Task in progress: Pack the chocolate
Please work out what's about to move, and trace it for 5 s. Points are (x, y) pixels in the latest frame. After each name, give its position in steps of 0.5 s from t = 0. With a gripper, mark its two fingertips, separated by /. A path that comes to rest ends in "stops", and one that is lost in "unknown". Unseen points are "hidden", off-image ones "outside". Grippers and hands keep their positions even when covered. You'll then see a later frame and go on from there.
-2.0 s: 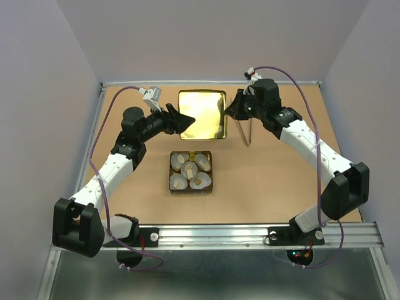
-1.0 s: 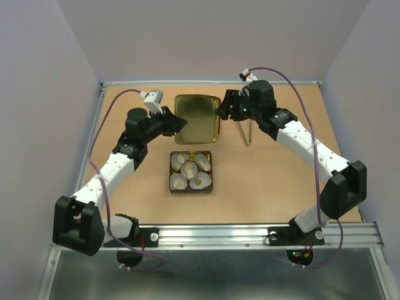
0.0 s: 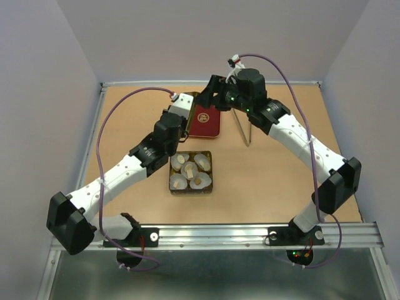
Santa tin lid with gold inside: (185, 113) (184, 114) (185, 114) (186, 115) (189, 118) (185, 121) (174, 126) stops
robot's left gripper: (177, 115)/(180, 116) (176, 115)/(179, 116) (177, 114)/(179, 115) (176, 114)/(178, 115) (184, 119)/(187, 121) (179, 115)/(185, 118) (164, 105)/(176, 109) (147, 110)/(161, 108) (150, 115)/(163, 112) stops
robot's right gripper: (194, 100)/(206, 101) (188, 101)/(200, 103) (185, 98)/(196, 101) (183, 101)/(194, 104) (183, 103)/(194, 107) (187, 108)/(192, 109) (193, 114)/(200, 115) (191, 124)/(199, 124) (193, 124)/(202, 123) (192, 127)/(200, 126) (190, 123)/(200, 122)

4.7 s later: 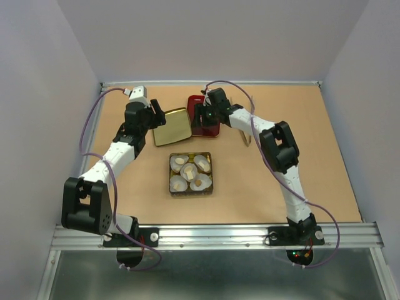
Santa tin lid with gold inside: (172, 127) (172, 127) (172, 127) (172, 127) (171, 125) (170, 118) (169, 100) (170, 102) (169, 103) (170, 103) (174, 105)
robot's left gripper: (150, 116)/(164, 113) (151, 115)/(164, 112) (151, 115)/(164, 112) (152, 116)/(165, 113) (148, 115)/(161, 112) (143, 112)/(155, 109) (136, 114)/(148, 109) (141, 113)/(151, 109) (145, 113)/(155, 109) (159, 112)/(162, 111) (161, 114)/(163, 113)
robot's right gripper: (192, 126)/(201, 125) (187, 123)/(197, 123) (184, 127)/(193, 127) (184, 127)/(188, 128) (186, 128)/(186, 128) (186, 117)/(186, 117) (189, 100)/(189, 100) (190, 110)/(190, 110) (189, 102)/(189, 102) (189, 103)/(189, 103) (190, 105)/(199, 107)

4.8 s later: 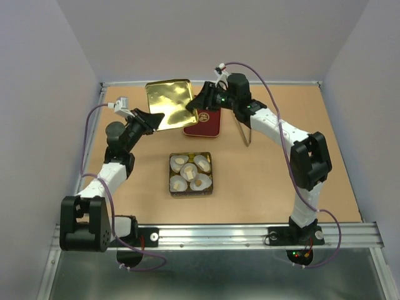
Santa tin lid with gold inside: (172, 105) (177, 104) (182, 104) (187, 106) (191, 110) (187, 114) (189, 116) (196, 118) (210, 120) (205, 111) (194, 98)
robot's left gripper: (161, 113)/(163, 113) (171, 102)/(173, 102) (172, 111)/(175, 111) (178, 111)/(181, 112) (183, 113)/(185, 113) (181, 117)/(183, 118) (181, 114)/(183, 115) (179, 110)/(192, 115) (178, 112)/(194, 119) (152, 104)/(168, 106) (156, 91)/(166, 97)
robot's right gripper: (188, 105)/(194, 106) (190, 92)/(200, 91) (177, 96)/(190, 95) (176, 98)/(189, 97) (174, 92)/(187, 92) (176, 97)/(188, 97) (183, 96)/(188, 96) (185, 98)/(188, 98) (194, 102)/(194, 102) (196, 100)/(196, 100) (194, 79)/(194, 79)

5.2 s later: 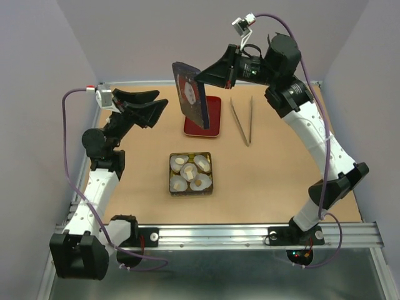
Santa tin lid with gold inside: (191, 96) (190, 102) (190, 108) (190, 114) (190, 115) (191, 115) (192, 117) (193, 118) (193, 120) (191, 120) (187, 122)
robot's left gripper: (157, 90)/(166, 99) (145, 88)/(153, 98) (148, 89)/(152, 99) (158, 94)/(156, 98) (159, 94)/(153, 94) (164, 97)/(158, 100) (167, 99)/(161, 107) (173, 106)/(171, 111) (175, 111)/(174, 113) (176, 109)/(175, 110) (173, 113)/(173, 115)
robot's right gripper: (194, 78)/(194, 78) (201, 85)/(201, 85) (211, 90)/(211, 90) (213, 94)/(213, 94) (213, 95)/(213, 95) (217, 96)/(217, 96) (216, 96)/(216, 96) (216, 96)/(216, 96) (207, 93)/(197, 89) (209, 99)/(202, 98) (211, 106)/(206, 104)

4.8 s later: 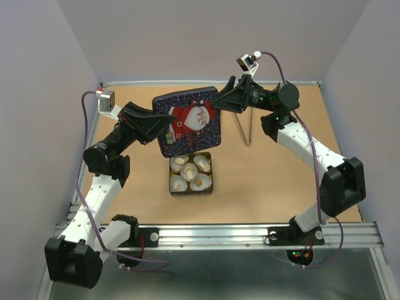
Santa tin lid with gold inside: (187, 122) (188, 121) (189, 121) (191, 128) (196, 148) (203, 161) (210, 164) (211, 167) (210, 168) (209, 170) (208, 171)
robot's left gripper: (174, 112)/(173, 114) (173, 109)/(173, 111) (176, 110)/(176, 111) (177, 115)/(177, 116) (180, 135)/(182, 136) (175, 152)/(179, 151) (172, 159)/(177, 157) (172, 167)/(177, 164) stops
robot's right gripper: (211, 102)/(205, 101) (210, 114)/(207, 113) (208, 118)/(206, 116) (205, 125)/(205, 124) (209, 145)/(209, 145) (213, 157)/(213, 158) (217, 164)/(217, 164) (217, 166)/(217, 167) (218, 169)/(219, 171) stops

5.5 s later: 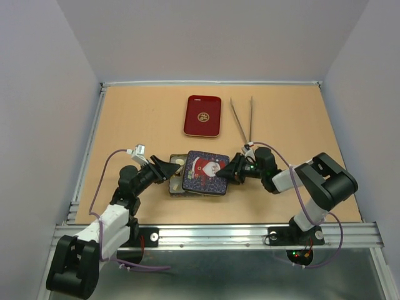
Santa tin lid with gold inside: (206, 172) (204, 171) (203, 172) (201, 173) (198, 172) (195, 172) (195, 172) (197, 172) stops
robot's left gripper: (173, 166)/(179, 164) (174, 168)/(180, 166) (172, 166)/(178, 163) (167, 169)/(174, 165) (165, 171)/(173, 167) (165, 170)/(174, 166) (166, 169)/(175, 165) (170, 171)/(179, 167) (171, 170)/(179, 167) (172, 171)/(179, 168) (174, 172)/(180, 169)
robot's right gripper: (215, 174)/(217, 178) (212, 171)/(216, 175) (211, 172)/(215, 176) (209, 171)/(212, 176) (206, 170)/(210, 174) (202, 171)/(207, 175) (200, 171)/(206, 176) (202, 170)/(209, 175) (201, 170)/(210, 175) (202, 170)/(212, 175) (204, 170)/(214, 175)

